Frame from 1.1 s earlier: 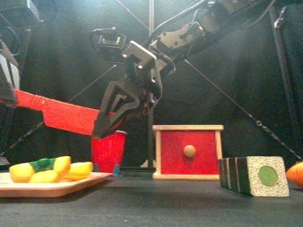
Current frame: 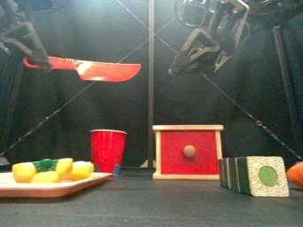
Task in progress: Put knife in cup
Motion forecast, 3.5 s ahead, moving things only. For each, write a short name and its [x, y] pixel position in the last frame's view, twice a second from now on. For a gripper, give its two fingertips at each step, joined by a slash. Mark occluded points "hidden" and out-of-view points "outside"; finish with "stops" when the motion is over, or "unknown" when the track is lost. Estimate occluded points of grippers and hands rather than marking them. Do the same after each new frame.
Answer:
red plastic knife: [86, 69] [87, 79] [89, 90] [91, 108] [91, 119] [96, 129] [99, 140] [99, 140]
left gripper: [50, 67]/[49, 71] [59, 69]/[55, 71] [67, 74]/[63, 75] [73, 91]/[68, 92] [75, 100]/[70, 102] [81, 99]/[74, 102] [86, 88]/[80, 94] [89, 68]/[87, 78]
right gripper: [170, 72]/[173, 74] [179, 66]/[182, 69] [185, 62]/[189, 65] [185, 62]/[188, 66] stops

